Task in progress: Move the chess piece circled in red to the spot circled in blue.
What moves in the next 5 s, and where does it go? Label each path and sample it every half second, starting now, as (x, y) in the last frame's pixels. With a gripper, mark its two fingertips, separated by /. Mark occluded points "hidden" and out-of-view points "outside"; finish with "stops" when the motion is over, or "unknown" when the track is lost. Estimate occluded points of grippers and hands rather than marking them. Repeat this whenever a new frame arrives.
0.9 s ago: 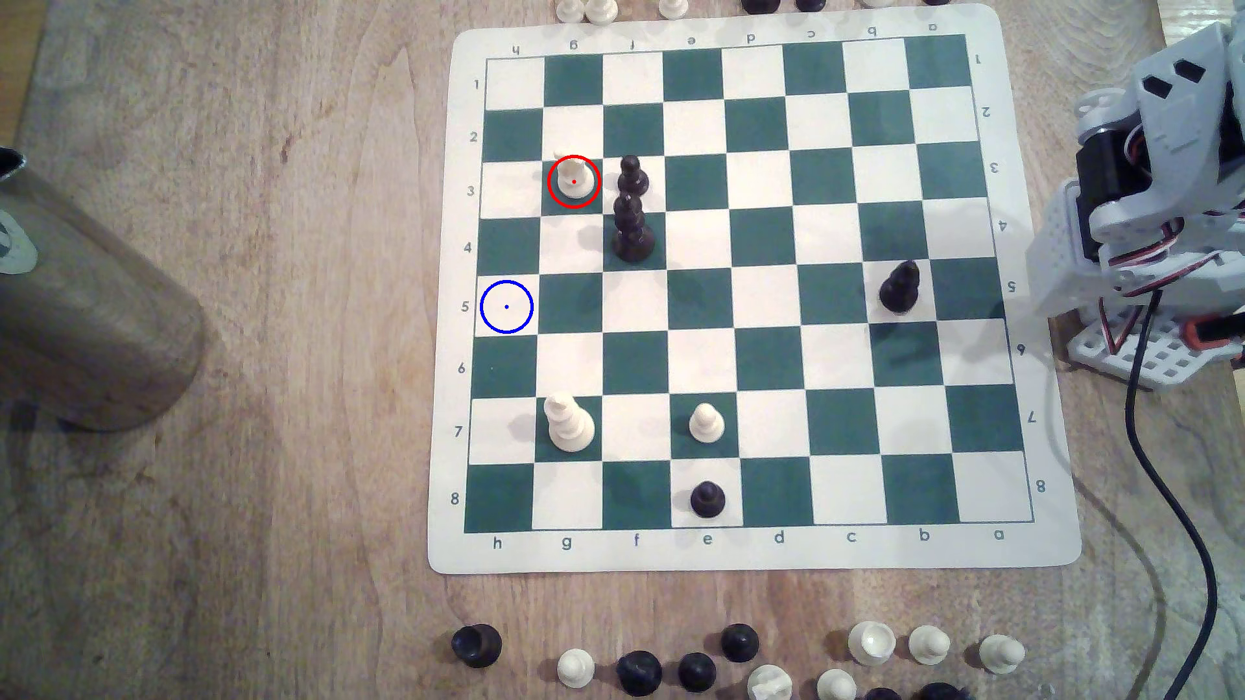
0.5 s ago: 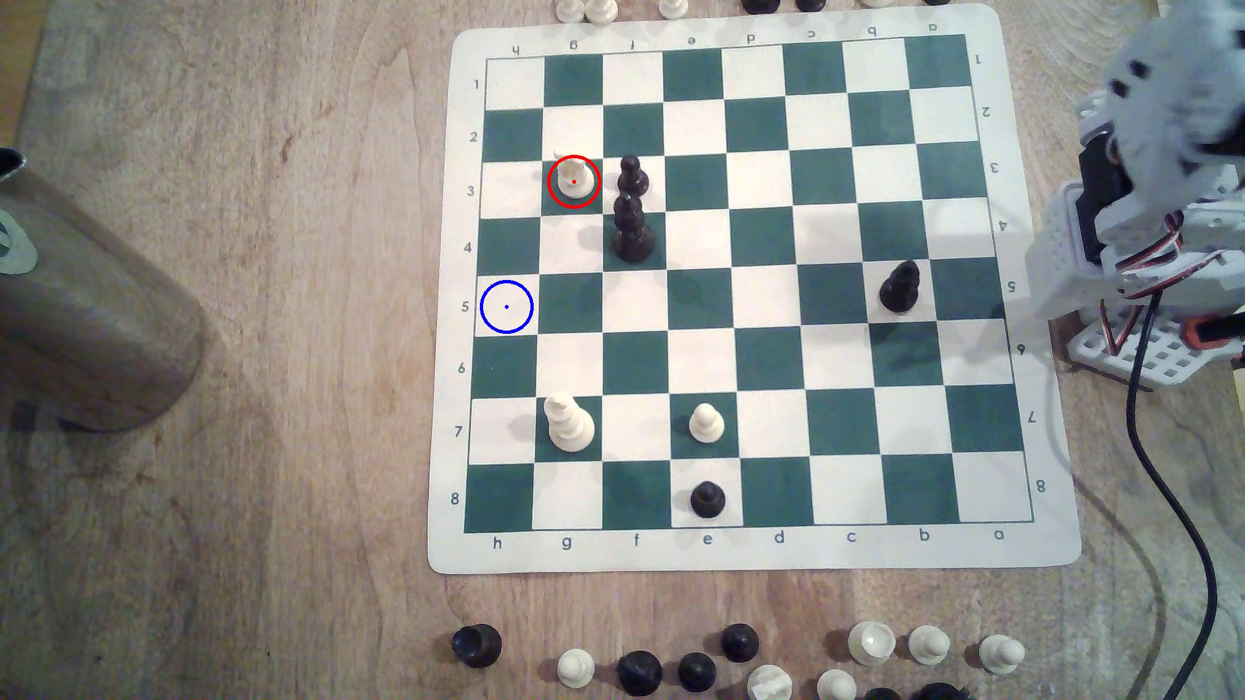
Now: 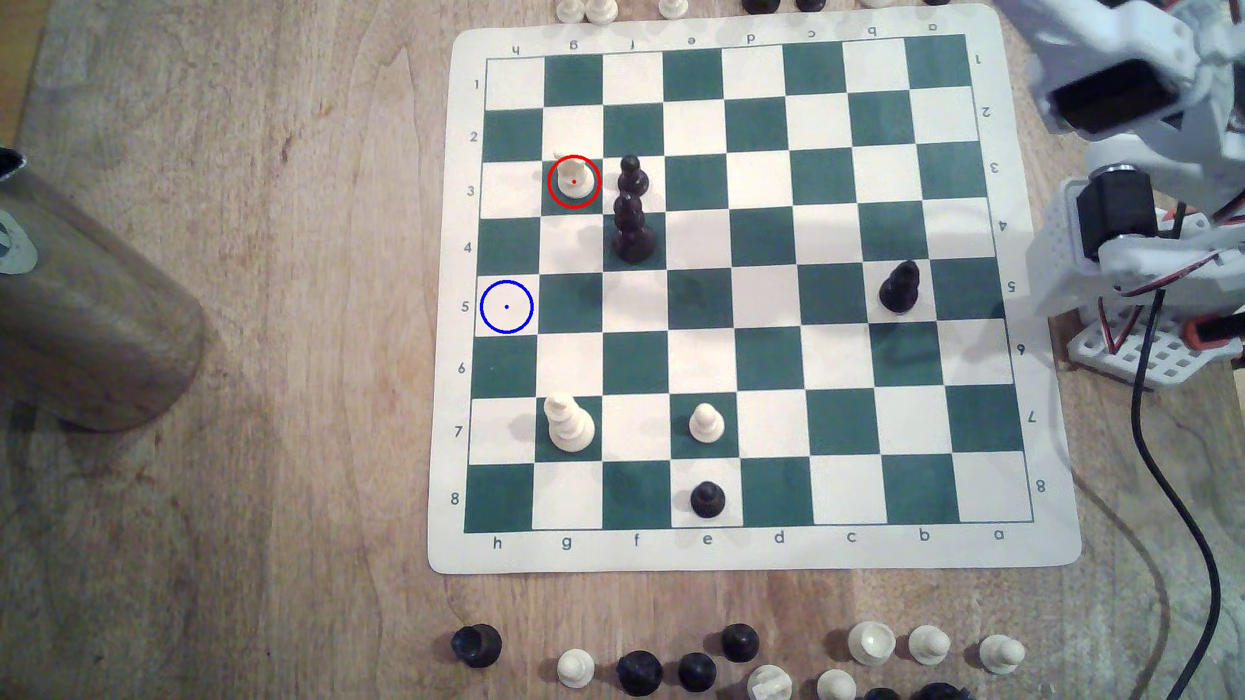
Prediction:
white chess knight: (574, 177) (574, 177) (574, 177) (574, 177) (574, 177) (574, 177) (574, 177) (574, 177) (574, 177) (574, 177) (572, 150)
gripper: outside (780, 87)/(779, 129) (750, 106)/(749, 150) (685, 135)/(683, 171) (637, 143)/(632, 177) (593, 144)/(585, 175) (573, 150)/(564, 180) (556, 157)/(546, 186) (556, 165)/(549, 188) (556, 168)/(554, 173) (557, 134)/(555, 140)

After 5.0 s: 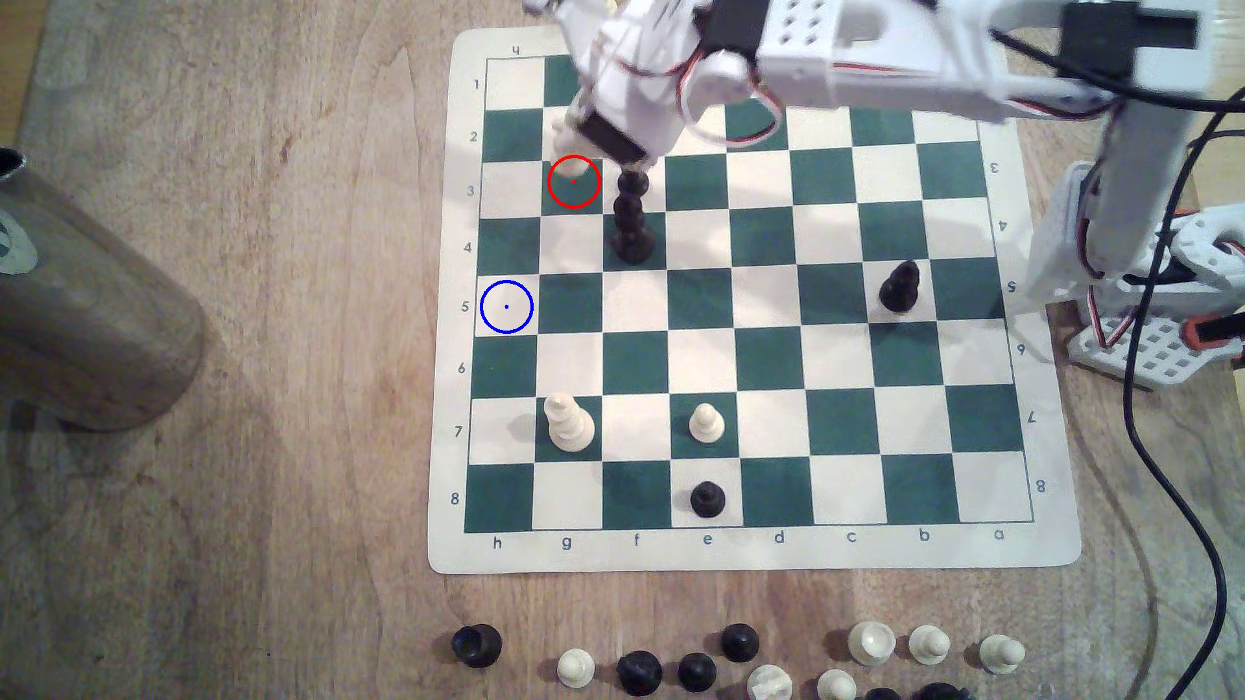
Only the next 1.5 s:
white chess knight: (572, 150) (539, 235) (525, 263) (511, 290)
gripper: (557, 134)/(555, 140) (534, 221)/(534, 227) (492, 276)/(492, 282) (488, 283)/(487, 289)

